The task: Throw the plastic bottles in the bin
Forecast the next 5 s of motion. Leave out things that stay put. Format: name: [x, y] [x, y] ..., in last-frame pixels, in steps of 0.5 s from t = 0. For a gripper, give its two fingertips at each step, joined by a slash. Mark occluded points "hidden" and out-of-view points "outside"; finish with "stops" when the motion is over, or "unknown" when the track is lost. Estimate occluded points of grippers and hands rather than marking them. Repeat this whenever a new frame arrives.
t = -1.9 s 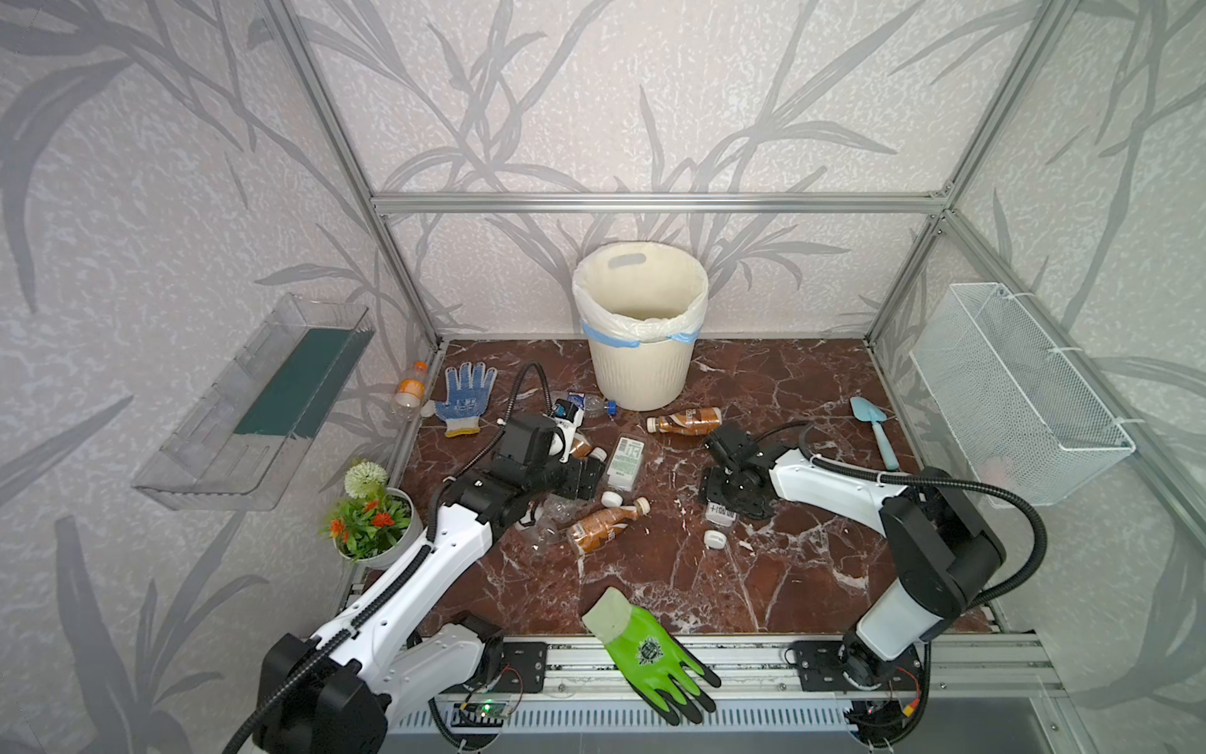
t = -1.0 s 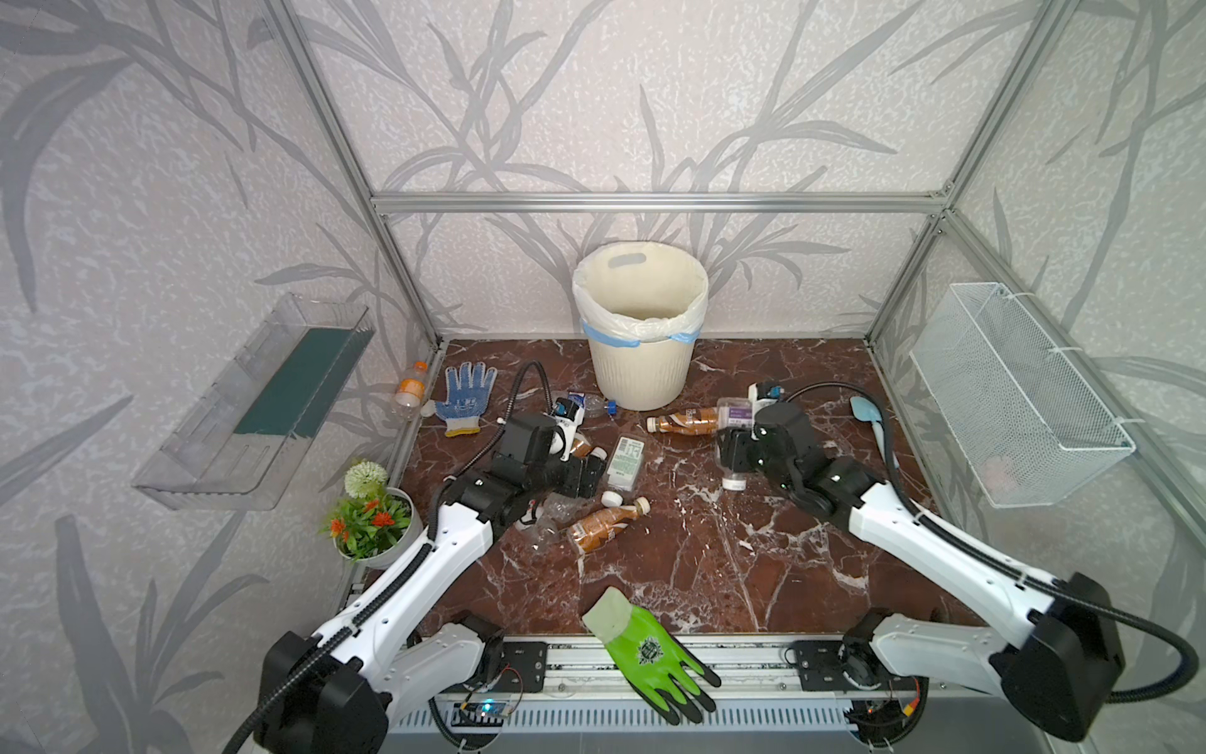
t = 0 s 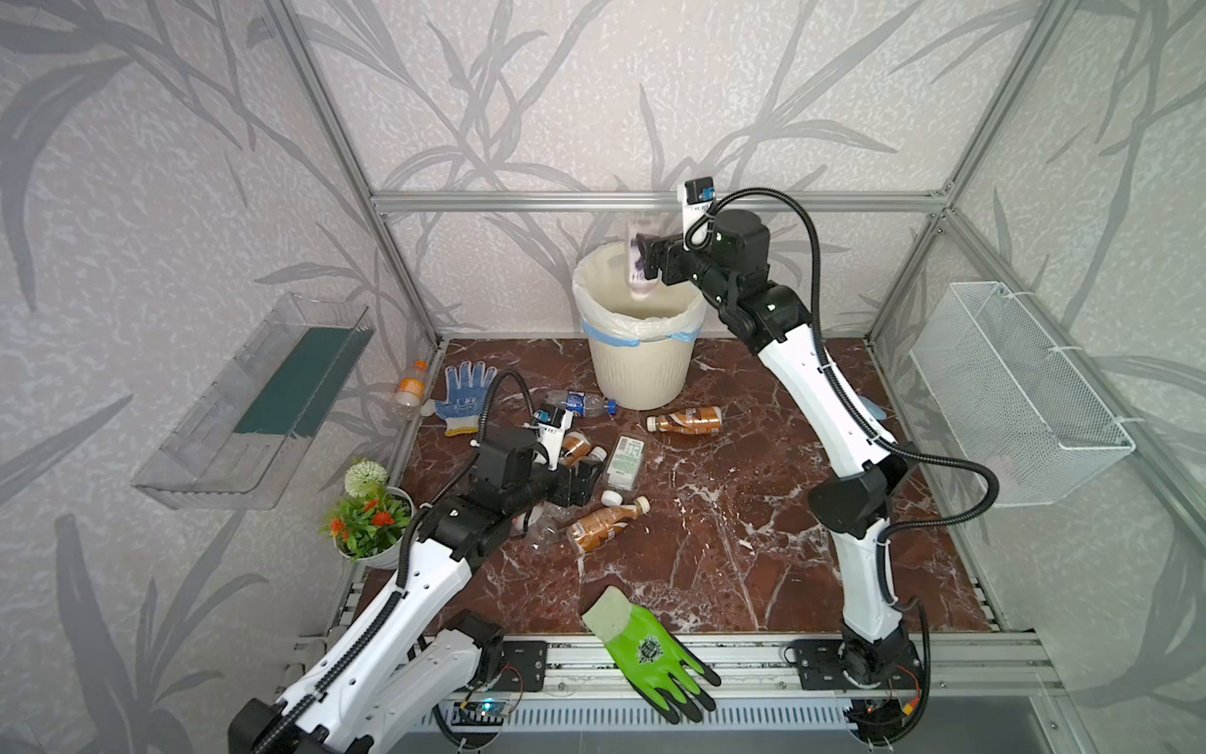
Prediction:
clear bottle with purple label: [644, 256] [678, 207] hidden hidden hidden hidden hidden hidden hidden hidden hidden
brown coffee bottle: [605, 526] [605, 526] [605, 526] [605, 526] [605, 525] [606, 501] [604, 386] [618, 185] [639, 266] [650, 320] [650, 320]
robot's left gripper: [562, 453]/[601, 466] [576, 468]/[613, 489] [592, 494]/[626, 526] [590, 513]/[618, 548] [592, 518]/[609, 543] [599, 502]/[614, 522] [576, 410]/[603, 428] [600, 182]/[650, 207] [619, 240]/[673, 261] [514, 333]/[578, 353] [501, 426]/[558, 441]
robot's right gripper: [636, 236]/[684, 225] [721, 306]/[775, 291] [785, 389]/[831, 394] [774, 401]/[816, 407] [773, 406]/[813, 412] [773, 405]/[813, 412] [766, 413]/[805, 419] [754, 415]/[792, 417] [745, 422]/[783, 423] [708, 423]/[742, 402] [695, 446]/[709, 409]

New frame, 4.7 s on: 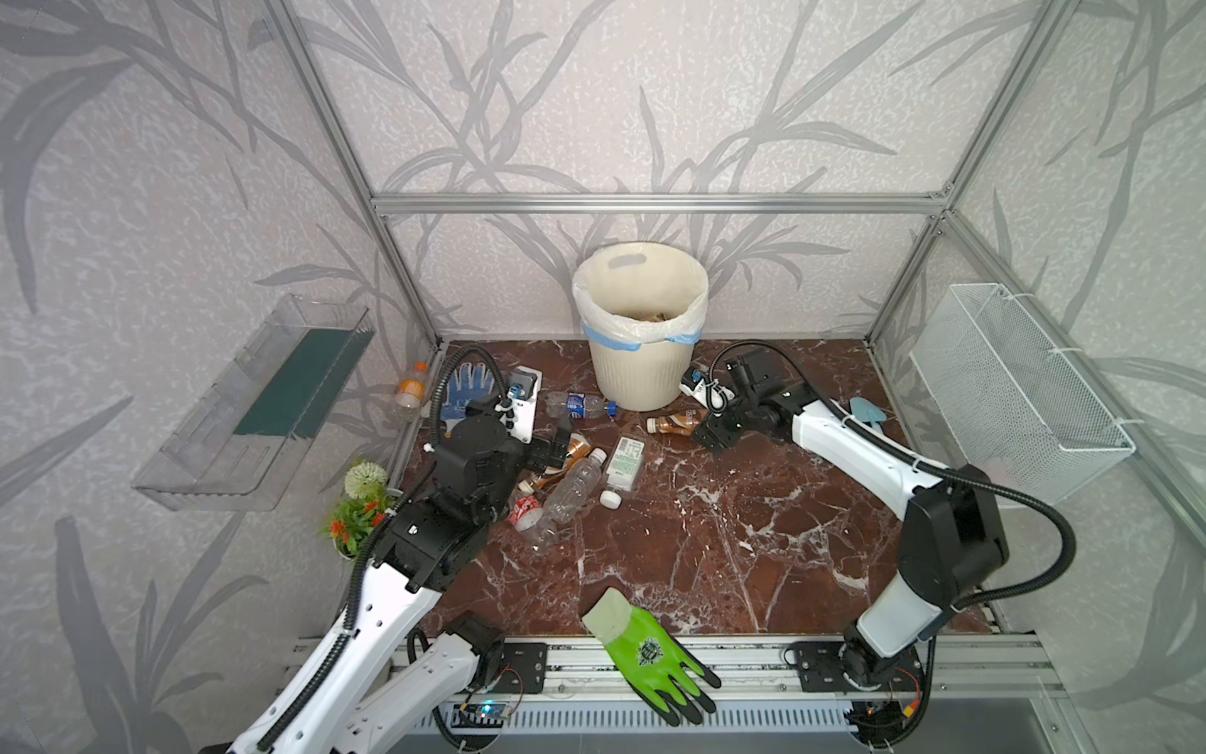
brown coffee bottle: [686, 422] [686, 422] [687, 423] [689, 424] [694, 421] [741, 402] [739, 297] [668, 255] [652, 319] stops
robot's left gripper: [507, 392]/[566, 410] [505, 423]/[561, 439] [503, 422]/[557, 434] [506, 423]/[558, 434] [512, 424]/[562, 435] [520, 424]/[567, 434] [522, 423]/[568, 432] [513, 420]/[562, 429] [480, 405]/[531, 393] [436, 372]/[482, 369] [413, 363]/[453, 371]
robot's right gripper: [692, 437]/[717, 404] [690, 438]/[701, 401] [686, 438]/[694, 403] [687, 432]/[693, 410] [695, 442]/[706, 423] [716, 418]/[736, 399] [753, 328]/[782, 306] [650, 286]/[694, 269] [719, 316]/[770, 296] [717, 390]/[760, 385] [720, 393]/[755, 397]

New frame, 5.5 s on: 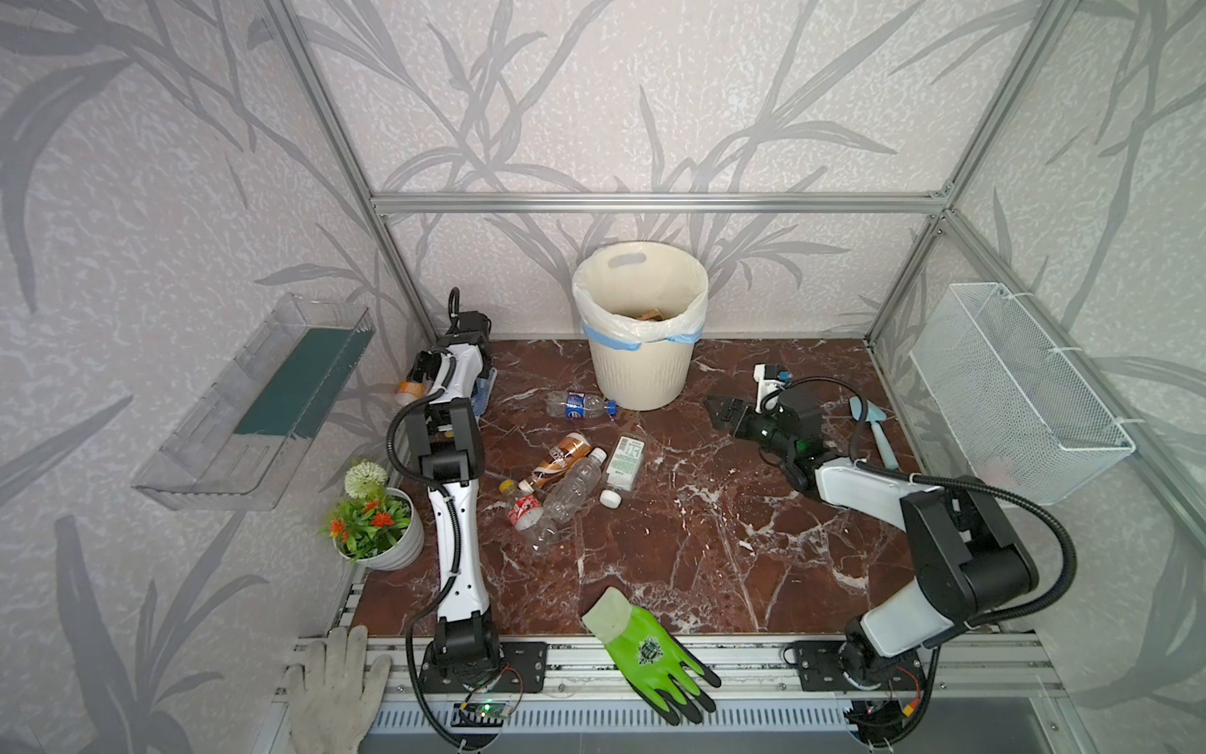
orange-capped bottle: [413, 386] [413, 386] [413, 386] [413, 386] [414, 386] [417, 386] [420, 386] hidden [502, 353] [544, 300] [615, 206]
robot's left gripper: [409, 377]/[445, 390] [392, 377]/[427, 389] [387, 385]/[422, 398] [387, 383]/[420, 397] [384, 382]/[414, 395] [395, 387]/[416, 396] [406, 378]/[430, 383] [440, 364]/[468, 363] [489, 387]/[518, 383] [529, 362]/[560, 372] [594, 171]/[654, 174]
robot's right gripper: [705, 398]/[734, 405] [697, 392]/[724, 397] [692, 397]/[719, 401] [686, 391]/[714, 393] [678, 392]/[706, 394] [678, 392]/[706, 394] [683, 398]/[712, 398] [697, 388]/[731, 383] [709, 415]/[747, 405] [708, 432]/[748, 418] [704, 441]/[743, 426]

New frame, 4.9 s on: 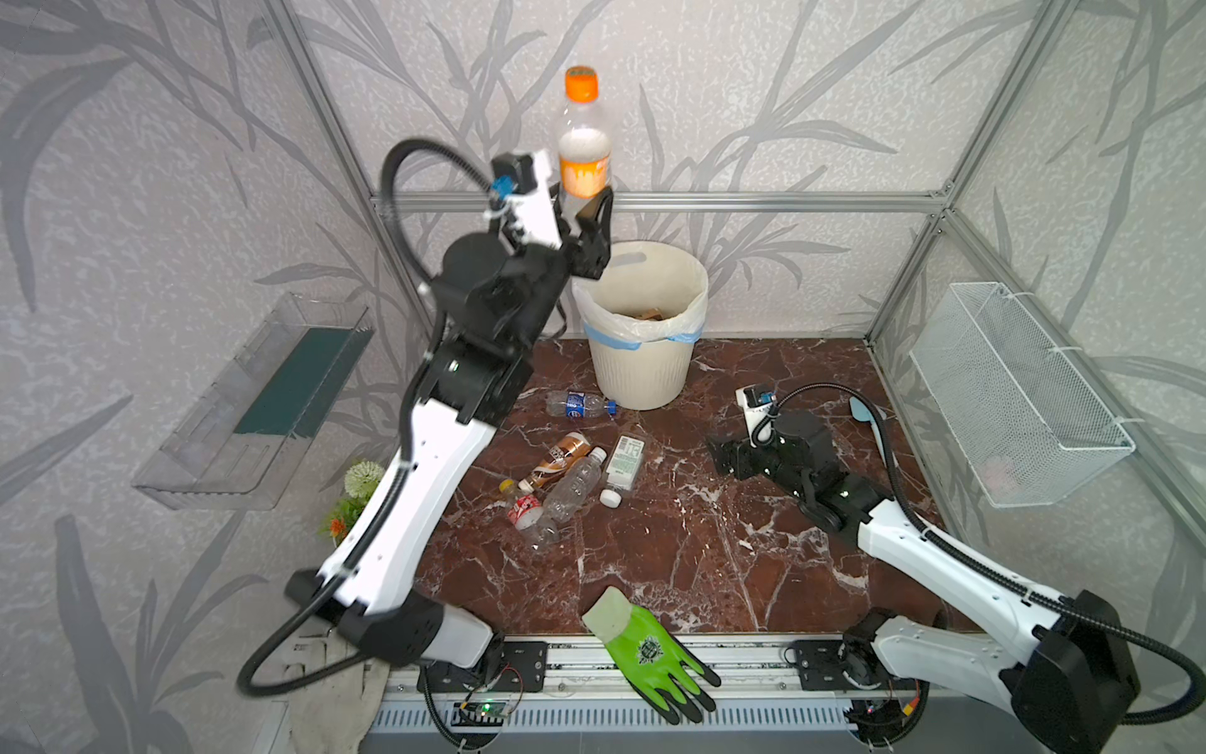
orange-capped bottle: [584, 149] [654, 277] hidden hidden hidden hidden hidden hidden hidden hidden hidden
square bottle with green label: [622, 469] [622, 469] [622, 469] [622, 469] [622, 469] [626, 468] [644, 463] [663, 456] [741, 413] [757, 309] [712, 192]
robot's left gripper: [570, 187]/[610, 192] [568, 264]/[624, 271] [452, 365]/[515, 364] [458, 407]/[514, 403] [454, 408]/[508, 401] [451, 408]/[504, 401] [453, 408]/[506, 402] [460, 409]/[511, 403] [509, 407]/[551, 411] [555, 418]/[594, 434] [539, 443]/[581, 454]
robot's right gripper: [705, 438]/[745, 423] [706, 446]/[747, 431] [664, 439]/[707, 432] [628, 446]/[674, 453] [608, 454]/[652, 465] [613, 455]/[651, 464] [627, 454]/[656, 459] [644, 442]/[672, 442] [701, 406]/[731, 397] [763, 341]/[805, 324] [651, 277]/[695, 254]

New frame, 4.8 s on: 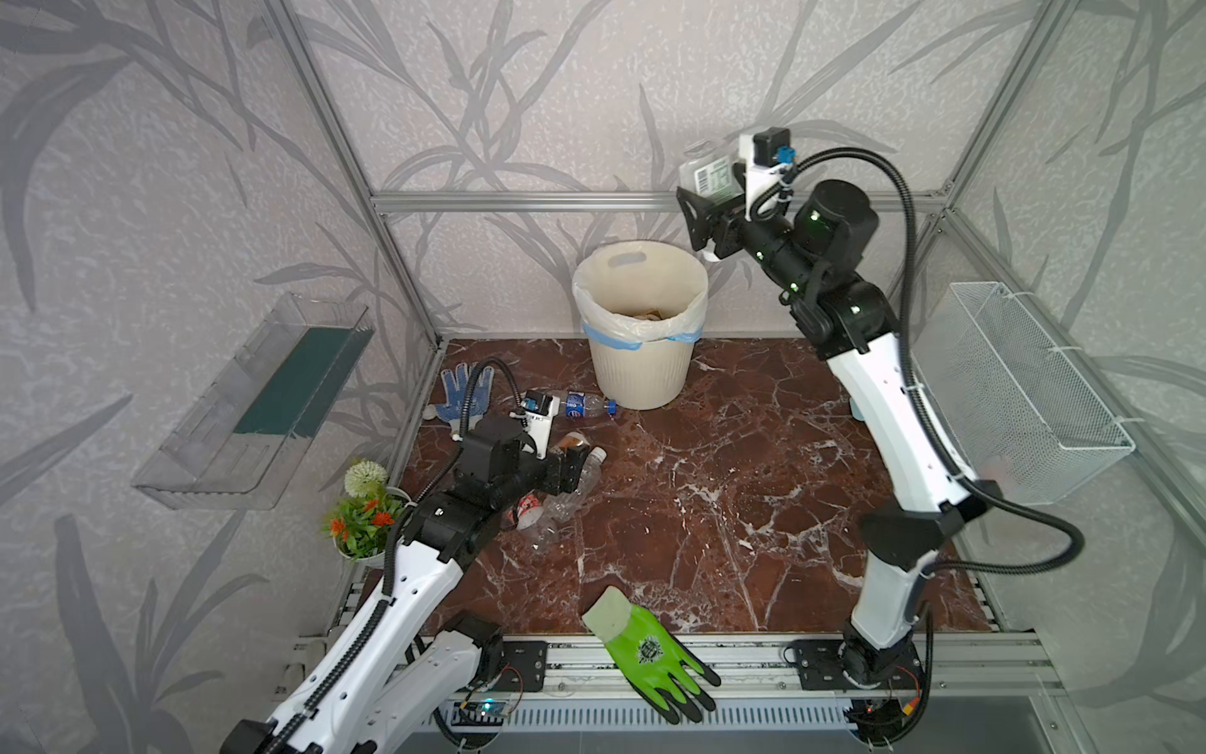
clear white-capped water bottle: [573, 488] [573, 488] [573, 488] [573, 488] [573, 488] [585, 479] [590, 423] [579, 366] [582, 296] [639, 189] [633, 298]
robot's left gripper: [548, 437]/[588, 449] [541, 460]/[582, 467] [535, 490]/[578, 492] [548, 484]/[588, 488] [565, 486]/[597, 493] [572, 483]/[598, 489] [583, 431]/[610, 437] [567, 363]/[599, 373] [567, 286]/[606, 311] [616, 194]/[668, 209] [552, 219]/[613, 236]
robot's right gripper: [677, 194]/[730, 170] [710, 302]/[759, 280] [751, 389]/[795, 387] [748, 413]/[788, 414] [750, 410]/[790, 411] [751, 410]/[791, 411] [750, 413]/[789, 415] [734, 432]/[772, 431] [729, 434]/[769, 429] stops

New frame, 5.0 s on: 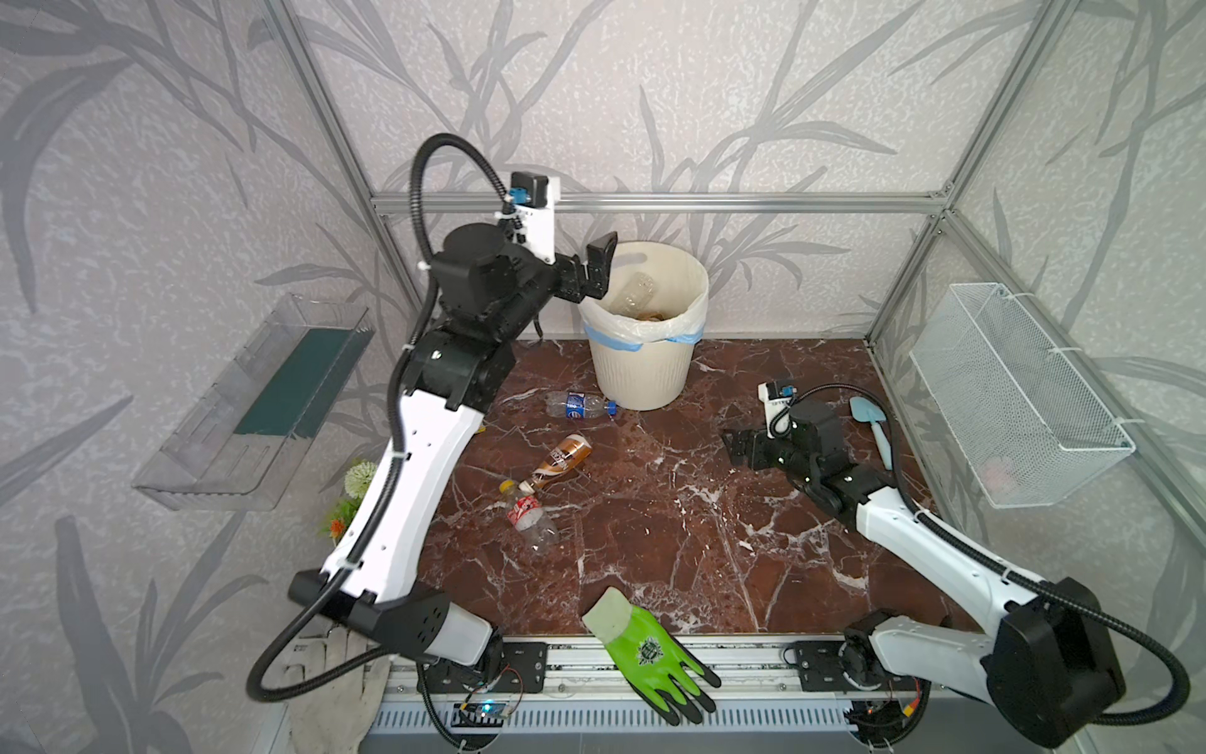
red-label bottle with yellow cap: [530, 516] [530, 516] [530, 516] [530, 516] [530, 516] [526, 515] [503, 471] [515, 339] [563, 187] [631, 292] [631, 302]
robot's left gripper: [552, 219]/[613, 236] [478, 417]/[530, 404] [486, 524]/[518, 488] [506, 531]/[535, 495] [518, 533]/[545, 504] [519, 535]/[542, 513] [499, 494]/[523, 478] [478, 355]/[512, 355] [554, 185]/[594, 202] [606, 261]/[651, 269] [492, 292]/[554, 297]
robot's right gripper: [721, 432]/[760, 427] [688, 434]/[729, 434] [665, 446]/[704, 449] [664, 442]/[702, 444] [665, 441]/[703, 444] [666, 446]/[705, 449] [664, 452]/[703, 454] [680, 438]/[721, 437] [691, 433]/[734, 432] [696, 442]/[739, 441] [655, 434]/[700, 441]

